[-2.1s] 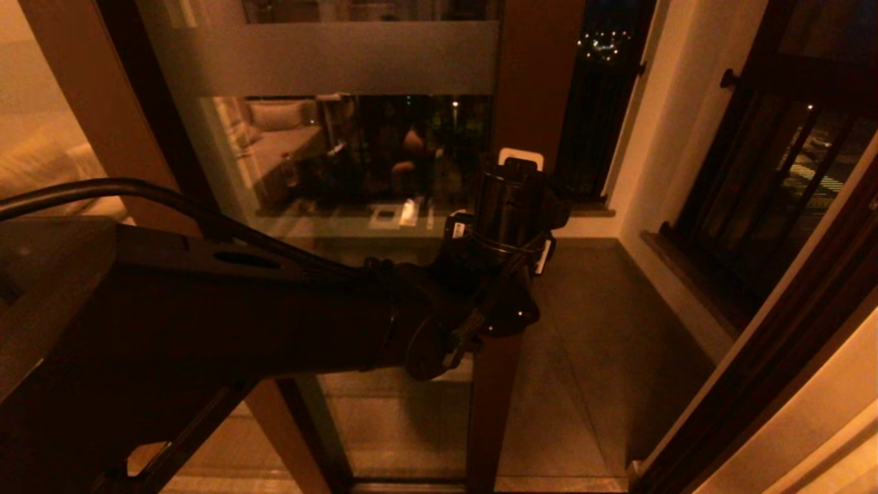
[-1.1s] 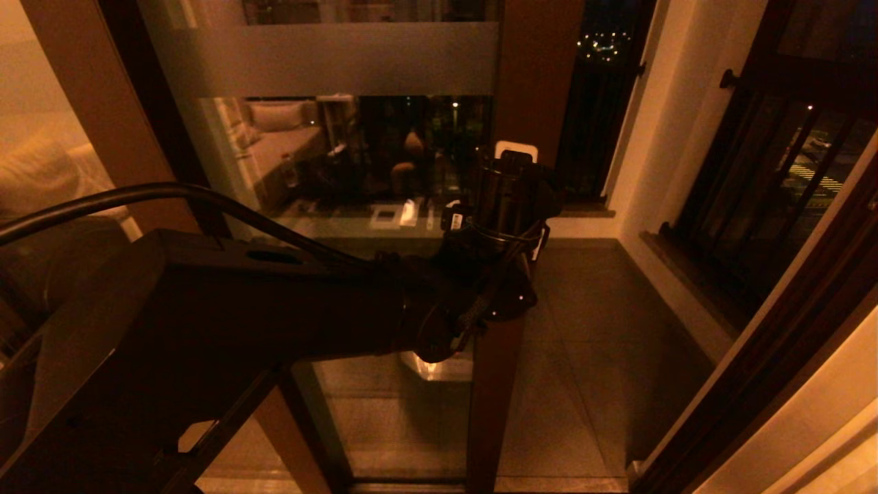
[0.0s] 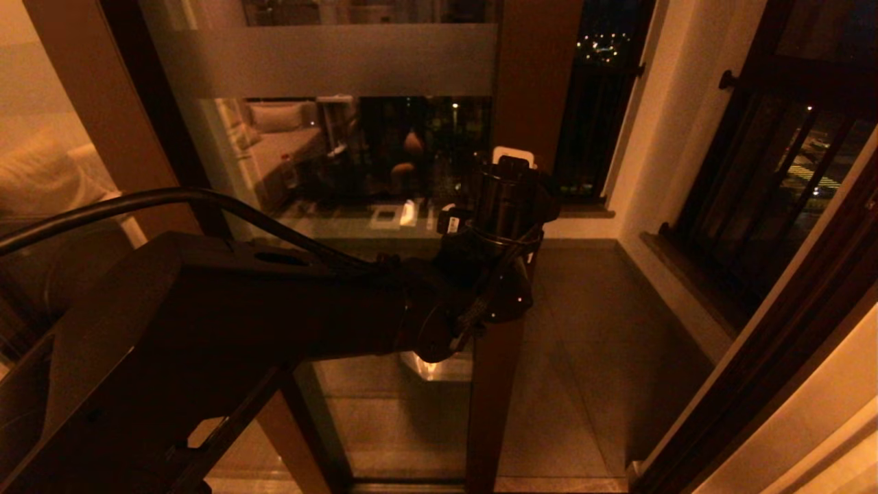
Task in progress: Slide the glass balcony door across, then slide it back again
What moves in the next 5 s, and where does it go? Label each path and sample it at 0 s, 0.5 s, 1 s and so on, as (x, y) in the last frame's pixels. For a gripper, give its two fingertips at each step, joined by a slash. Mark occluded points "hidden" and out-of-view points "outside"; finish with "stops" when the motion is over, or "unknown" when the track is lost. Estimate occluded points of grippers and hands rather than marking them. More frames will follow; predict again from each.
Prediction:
black robot gripper: (501, 221)/(512, 221) (499, 222)/(510, 222) (496, 223)/(507, 223) (485, 225)/(496, 225) (488, 222)/(499, 223) (557, 243)/(569, 245) (592, 228)/(603, 232) (590, 245)/(601, 249) (574, 249)/(585, 253) (555, 249)/(566, 252) (538, 247)/(549, 250)

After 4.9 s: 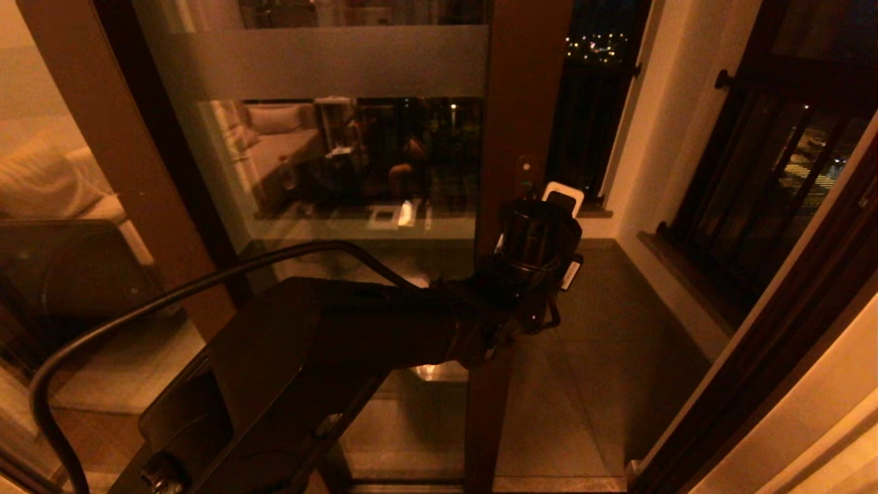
sliding glass door: (365, 228) (347, 228) (322, 228) (296, 229) (269, 231) (250, 232) (237, 233) (224, 235) (207, 236) (200, 237) (195, 237)
black robot gripper: (539, 248)/(550, 251) (524, 240)/(535, 243) (497, 233)/(508, 236) (467, 224)/(478, 226) (435, 220)/(446, 221) (412, 213)/(423, 214) (395, 211)/(406, 213) (380, 210)/(391, 211) (358, 210)/(369, 211) (350, 211)/(361, 212) (343, 211)/(354, 213)

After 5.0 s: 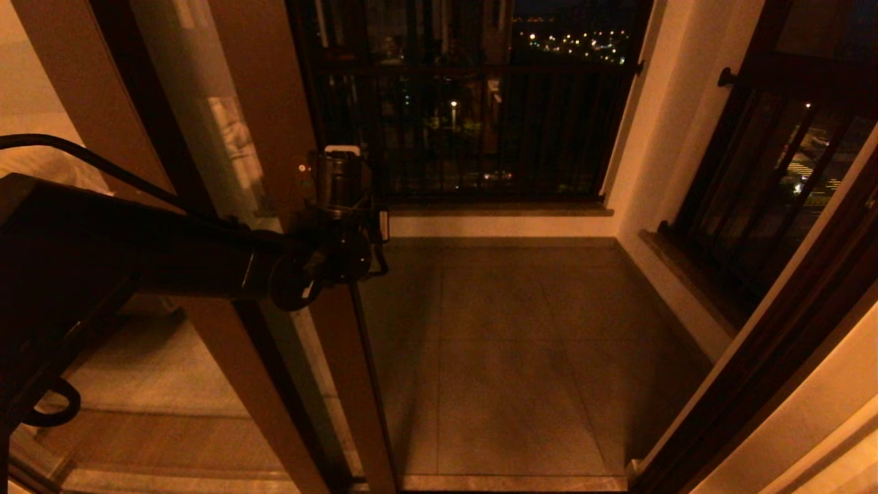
sliding glass door: (195, 237) (185, 239) (172, 240) (168, 240) (166, 240) (163, 240) (158, 242) (155, 242) (153, 242) stops
black robot gripper: (343, 211)/(354, 213) (330, 210)/(341, 212) (316, 209)/(327, 210) (311, 209)/(322, 210) (307, 210)/(318, 211) (304, 210)/(315, 211) (298, 210)/(309, 211) (293, 211)/(304, 212) (292, 213)/(302, 214) (289, 213)/(300, 214) (284, 213)/(295, 214)

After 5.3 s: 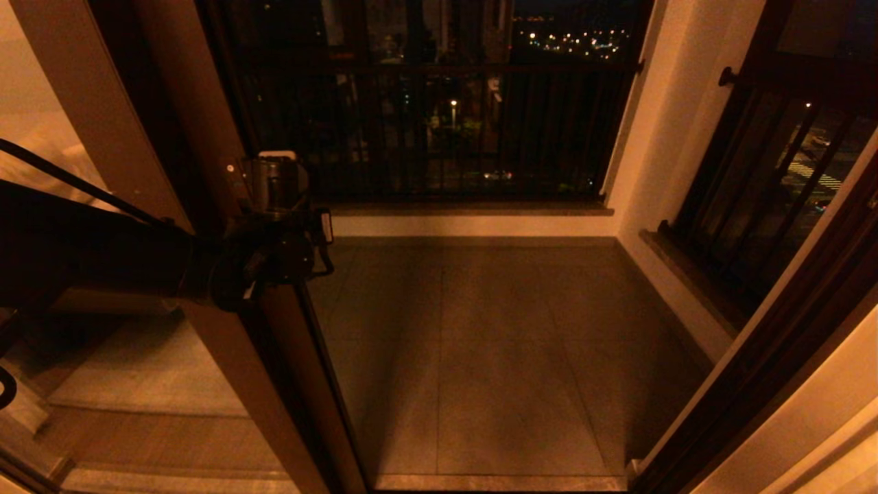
black robot gripper: (281, 213)/(292, 214) (305, 197)/(316, 199) (292, 217)/(294, 225) (276, 227)/(278, 237) (268, 233)/(269, 243) (300, 219)/(301, 229) (311, 231)/(312, 241) (316, 227)/(317, 237) (324, 222)/(325, 232) (329, 225)/(331, 234) (334, 224)/(335, 234)

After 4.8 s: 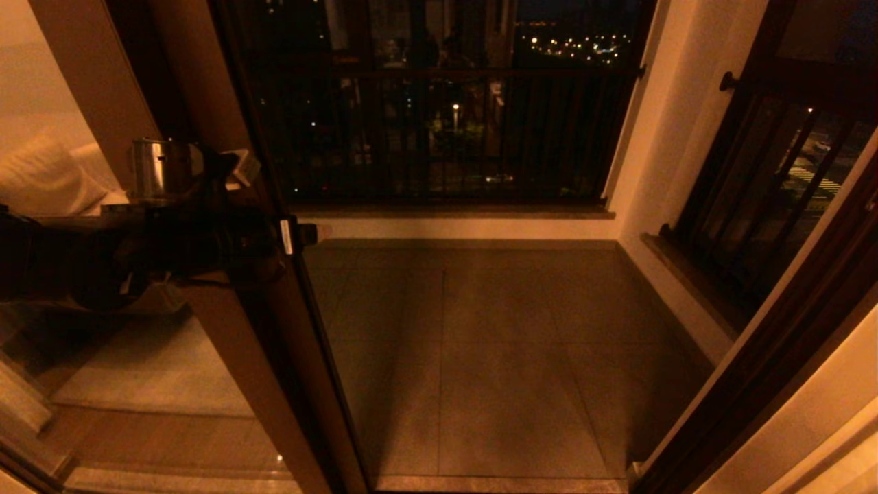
sliding glass door: (147, 243) (147, 243) (147, 243) (147, 243) (147, 243) (147, 243) (150, 243) (161, 241) (174, 240) (189, 239) (201, 237)
black robot gripper: (332, 226)/(333, 236) (336, 221)/(337, 231) (336, 213)/(338, 222) (331, 213)/(332, 223) (331, 221)/(332, 231) (332, 215)/(334, 225) (336, 214)/(338, 224) (349, 216)/(350, 225) (362, 216)/(364, 226) (381, 215)/(382, 224) (396, 220)/(398, 230)

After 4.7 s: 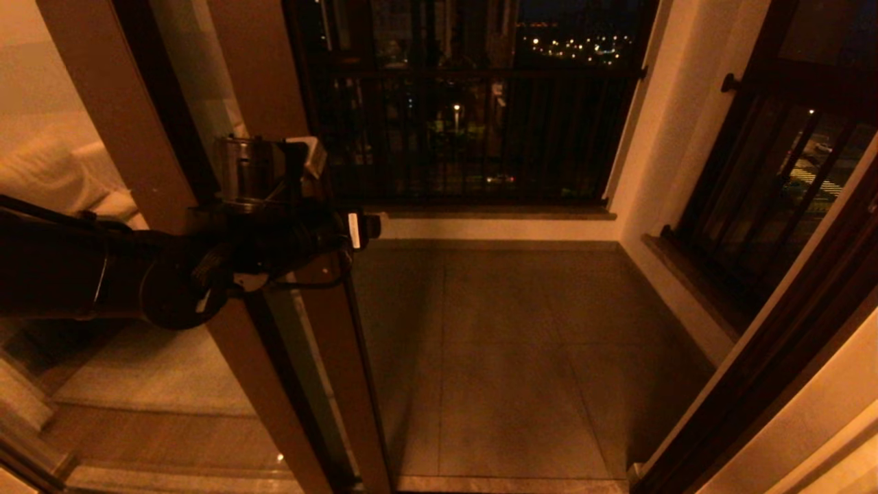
sliding glass door: (193, 239) (208, 236) (221, 235) (233, 233) (237, 233) (248, 232) (260, 232) (269, 231) (282, 230) (301, 229) (310, 229)
black robot gripper: (387, 215)/(388, 225) (405, 224)/(406, 234) (424, 231)/(425, 239) (442, 236)/(443, 244) (447, 233)/(448, 242) (460, 232)/(461, 241) (475, 233)/(477, 241) (486, 236)/(488, 244) (500, 240)/(502, 248) (521, 246)/(522, 254) (532, 246)/(534, 254)

